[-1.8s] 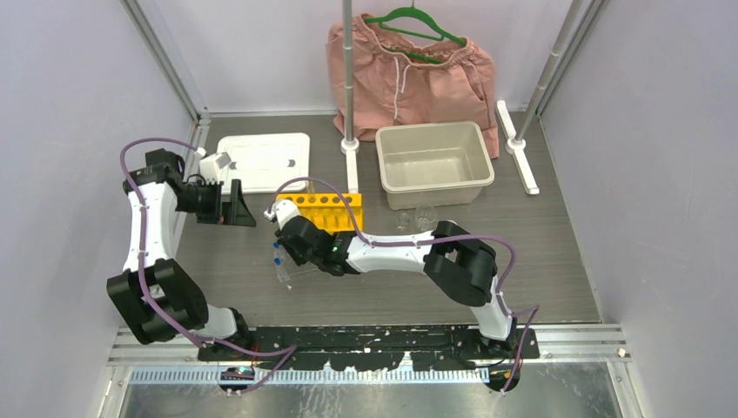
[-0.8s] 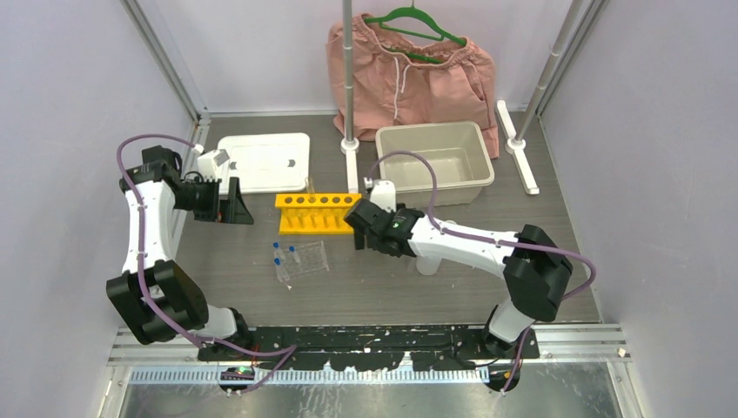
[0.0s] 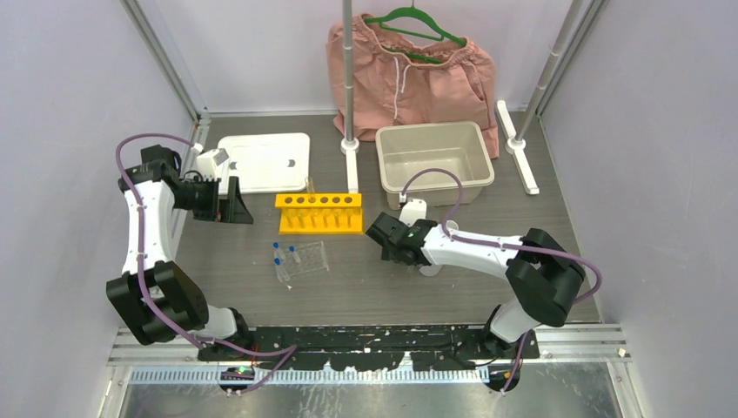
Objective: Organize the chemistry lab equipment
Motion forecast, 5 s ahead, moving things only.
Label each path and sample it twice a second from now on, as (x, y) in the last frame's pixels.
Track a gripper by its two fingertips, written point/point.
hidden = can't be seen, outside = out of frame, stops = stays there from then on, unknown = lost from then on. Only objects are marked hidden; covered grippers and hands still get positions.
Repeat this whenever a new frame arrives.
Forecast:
blue-capped test tube: (384, 257) (384, 257) (384, 257) (381, 259) (377, 258) (375, 255) (345, 241) (285, 212) (267, 206) stops
robot's left gripper: (228, 218)/(252, 219) (228, 218)/(252, 219) (226, 218)/(250, 220) (226, 218)/(250, 220) (226, 220)/(250, 221) (226, 218)/(250, 220) (233, 214)/(254, 216) (249, 212)/(260, 215) (256, 214)/(262, 216) (259, 218)/(260, 218) (261, 224)/(263, 226)
robot's right gripper: (393, 252)/(415, 255) (397, 255)/(418, 258) (395, 258)/(404, 259) (382, 265)/(386, 265) (368, 257)/(382, 256) (374, 253)/(378, 252) (344, 230)/(348, 229) (279, 203)/(283, 202) (255, 197)/(259, 197) (244, 195)/(259, 194) (248, 196)/(262, 194)

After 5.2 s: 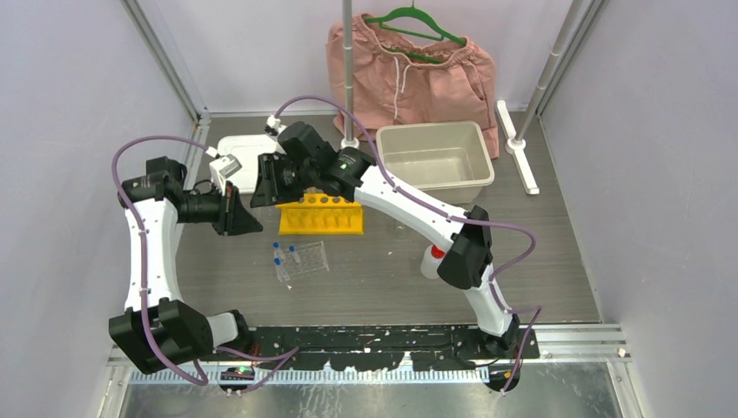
blue-capped test tube: (269, 209) (272, 209) (277, 223) (312, 244) hidden hidden hidden hidden hidden (311, 255) (311, 255)
robot's left gripper: (261, 224)/(262, 226) (261, 227)/(263, 229) (249, 217)/(268, 232) (242, 219)/(265, 225) (238, 218)/(262, 224) stops
robot's right gripper: (252, 204)/(264, 203) (254, 206)/(260, 205) (271, 208)/(276, 207) (307, 227)/(311, 224) (303, 244)/(307, 240) (306, 246)/(310, 242) (304, 247)/(308, 244) (306, 250)/(310, 247) (297, 259)/(323, 240) (345, 196)/(380, 192) (417, 212)/(437, 215)

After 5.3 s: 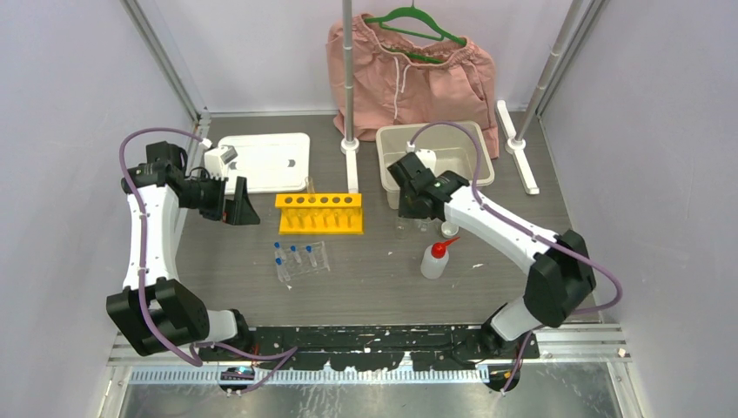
small glass flask: (404, 221) (402, 221) (400, 221) (415, 202) (434, 179) (448, 163) (450, 165) hidden hidden (453, 162) (455, 161)
robot's right gripper: (406, 212)/(411, 212) (395, 220)/(403, 220) (396, 218)/(397, 218) (391, 181)/(393, 181) (433, 141)/(435, 141) (450, 148)/(452, 148) (447, 155)/(459, 155) (425, 157)/(443, 158) (421, 206)/(432, 206) (409, 219)/(424, 219) (413, 222)/(416, 221)

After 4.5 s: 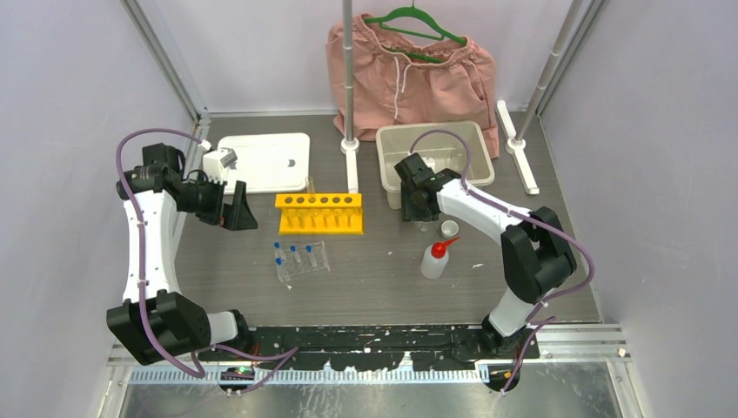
clear glass beaker: (423, 219) (416, 224) (407, 215) hidden (410, 159) (407, 162) (404, 164) stops
robot's right gripper: (409, 220)/(424, 219) (413, 222)/(416, 221) (399, 192)/(401, 192) (392, 135)/(395, 135) (402, 152)/(404, 152) (398, 158)/(400, 157) (394, 164)/(405, 162) (399, 138)/(420, 138) (453, 206)/(463, 208) (455, 220)/(463, 222) (454, 226)/(458, 228)

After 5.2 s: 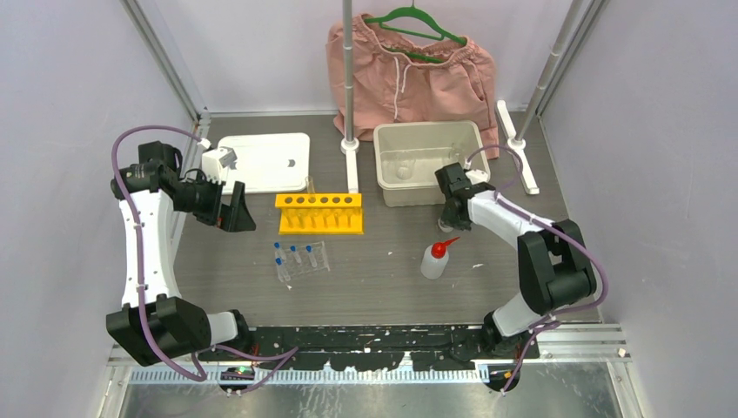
small white cup: (445, 224) (454, 184) hidden hidden hidden hidden hidden hidden hidden hidden hidden
wash bottle with red nozzle: (435, 260) (435, 260) (435, 260) (435, 260) (435, 260) (434, 260) (434, 260) (434, 260) (433, 256) (421, 241) (419, 184)
robot's right gripper: (455, 225)/(455, 225) (463, 188)/(464, 188) (439, 155)/(440, 155) (451, 179)/(451, 179) (453, 191)/(454, 191) (442, 179)/(460, 182) (430, 195)/(463, 200) (424, 252)/(454, 253) (423, 243)/(440, 243) (422, 236)/(437, 236) (428, 151)/(442, 156)

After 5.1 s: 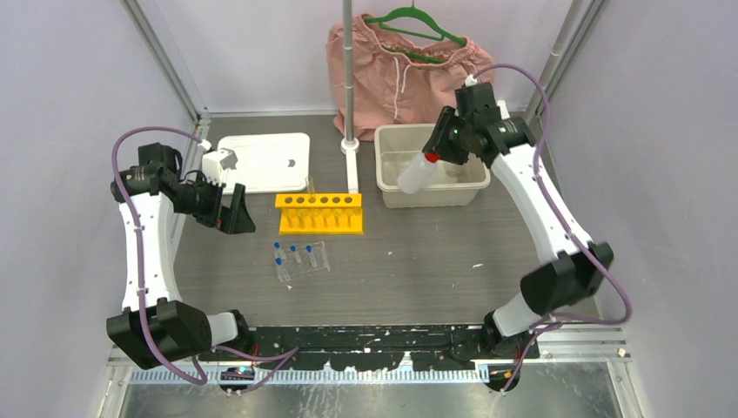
white plastic lid: (263, 163) (263, 163) (263, 163) (263, 163) (263, 163) (263, 163) (263, 163) (263, 163) (263, 163) (256, 165) (246, 167)
robot's left gripper: (230, 217)/(255, 227) (230, 217)/(255, 227) (231, 216)/(255, 225) (238, 214)/(259, 220) (236, 203)/(257, 210) (243, 194)/(265, 204) (253, 188)/(270, 201) (253, 184)/(263, 197) (255, 187)/(259, 195) (256, 196)/(256, 197) (240, 182)/(241, 183)
robot's right gripper: (424, 150)/(437, 155) (415, 155)/(425, 162) (427, 138)/(435, 147) (426, 146)/(435, 155) (427, 149)/(435, 157) (419, 156)/(435, 170) (412, 141)/(442, 157) (417, 154)/(447, 165) (411, 170)/(437, 176) (412, 176)/(435, 180) (401, 178)/(427, 178)

